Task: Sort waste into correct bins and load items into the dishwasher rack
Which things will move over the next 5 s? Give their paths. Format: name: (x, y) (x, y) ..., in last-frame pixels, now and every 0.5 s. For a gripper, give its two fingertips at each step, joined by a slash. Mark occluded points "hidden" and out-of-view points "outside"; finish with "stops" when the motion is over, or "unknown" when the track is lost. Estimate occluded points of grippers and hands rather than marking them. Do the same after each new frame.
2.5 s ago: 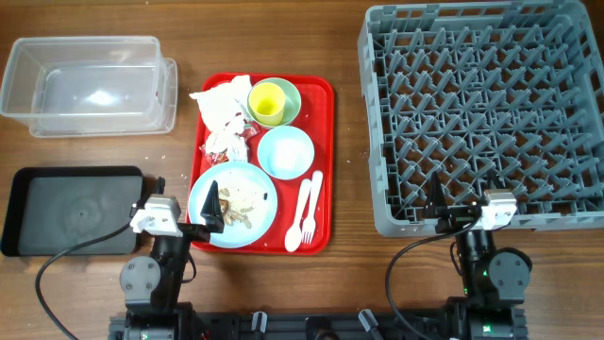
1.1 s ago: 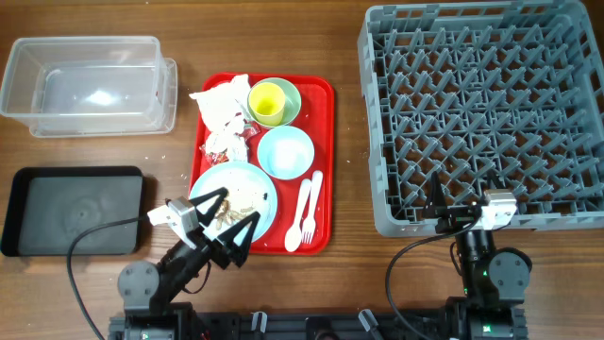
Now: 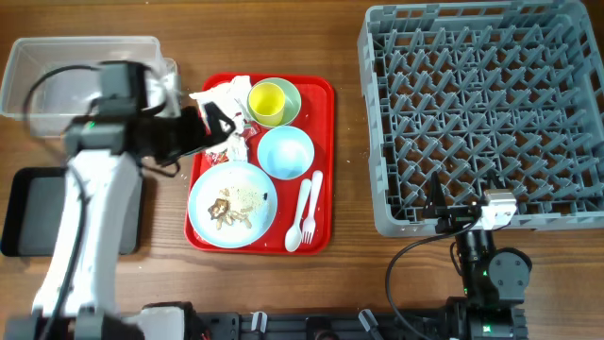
small crumpled white napkin: (227, 143) (227, 143) (223, 136) (201, 101) (180, 67) (137, 43) (62, 55) hidden (94, 102) stops
large crumpled white napkin: (223, 102) (223, 102) (223, 102) (223, 102) (223, 102) (223, 102) (223, 102) (223, 102) (223, 102) (225, 100) (216, 80)
robot's left gripper: (194, 143)/(233, 127) (207, 146)/(248, 138) (226, 152)/(240, 149) (241, 154)/(241, 154) (231, 119)/(231, 119) (121, 28)/(121, 28) (76, 70)/(112, 39) (158, 98)/(192, 80) (206, 115)/(238, 106) (206, 117)/(239, 117) (223, 118)/(223, 118)

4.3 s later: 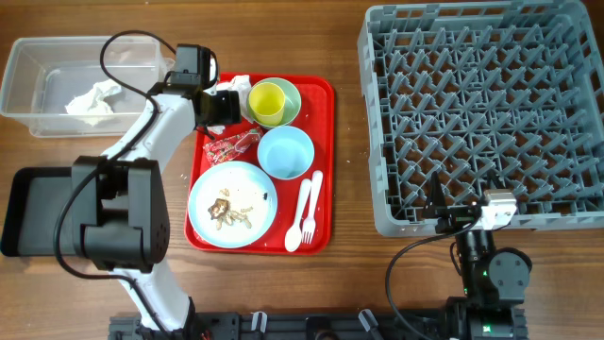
large crumpled white napkin: (223, 102) (228, 97) (196, 55) (122, 56) (48, 57) (59, 81) (66, 87) stops
robot's left gripper: (202, 114)/(236, 111) (220, 116)/(227, 116) (192, 64)/(192, 64) (91, 56)/(91, 56) (75, 83)/(94, 42) (184, 111)/(215, 100) (211, 120)/(242, 129) (222, 133)/(236, 143) (235, 141)/(235, 141) (229, 143)/(249, 150) (229, 145)/(246, 154)

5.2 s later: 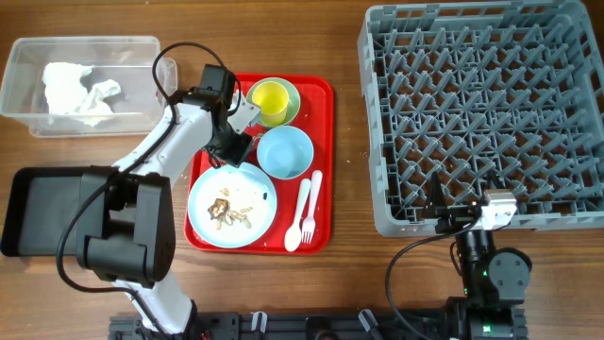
red snack wrapper: (233, 148) (233, 148) (233, 144) (234, 141) (237, 139) (243, 140) (245, 143) stops
robot's left gripper: (228, 150)/(244, 158) (230, 151)/(244, 158) (232, 135)/(250, 145) (232, 128)/(247, 140) (210, 113)/(232, 128) (225, 122)/(240, 131) (234, 136)/(234, 136) (228, 142)/(247, 150) (237, 126)/(253, 143) (248, 135)/(250, 137) (240, 132)/(240, 132)

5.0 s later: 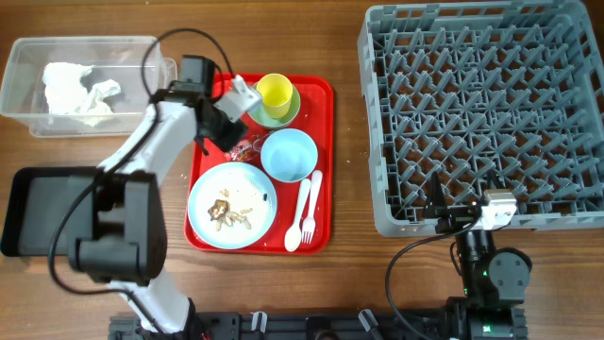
red snack wrapper: (244, 147) (246, 145) (246, 145) (244, 144) hidden (186, 75) (115, 27) (124, 59) (129, 77) stops
robot's left gripper: (240, 132)/(240, 132) (225, 126)/(242, 137) (234, 130)/(253, 148) (243, 133)/(246, 137) (228, 140)/(228, 140) (181, 62)/(181, 62) (105, 44)/(108, 43) (78, 71)/(122, 54) (168, 169)/(201, 141) (141, 212)/(175, 171) (116, 224)/(145, 176)

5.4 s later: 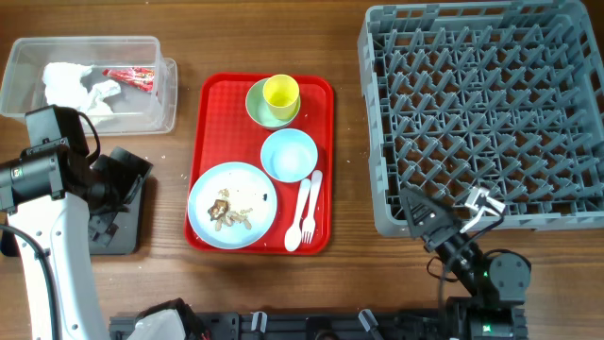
white plastic spoon: (298, 216) (298, 216) (298, 216) (298, 216) (298, 216) (298, 216) (298, 216) (297, 216) (296, 216) (302, 212) (361, 139)
robot's right gripper: (404, 190)/(408, 192) (452, 162)/(449, 158) (343, 158)/(384, 167) (275, 205)/(323, 197) (273, 209)/(318, 203) (290, 208)/(306, 209) (288, 214)/(305, 216) (292, 216)/(305, 219) (286, 221)/(296, 223) (302, 216)/(307, 217) (357, 134)/(362, 135)

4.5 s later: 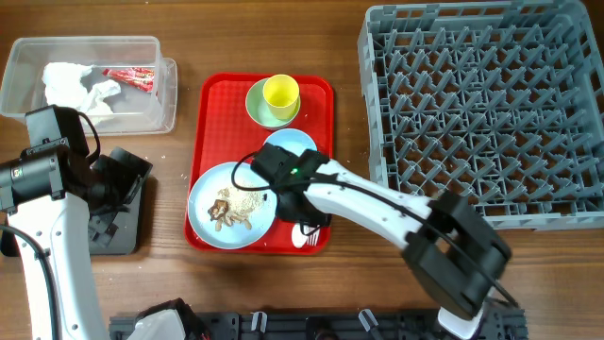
white plastic spoon: (302, 212) (361, 139) (386, 98) hidden (382, 82) stops
white plastic fork: (316, 210) (316, 210) (316, 210) (316, 210) (316, 210) (316, 210) (315, 210) (317, 203) (350, 151) (434, 45) (411, 63)
robot's right gripper: (302, 216)/(307, 217) (357, 134)/(362, 135) (400, 83)/(406, 83) (386, 75)/(399, 75) (389, 107)/(390, 108) (314, 197)/(331, 198) (304, 224)/(320, 225) (310, 231)/(318, 232) (331, 177)/(340, 179) (415, 63)/(424, 66) (388, 87)/(403, 88)

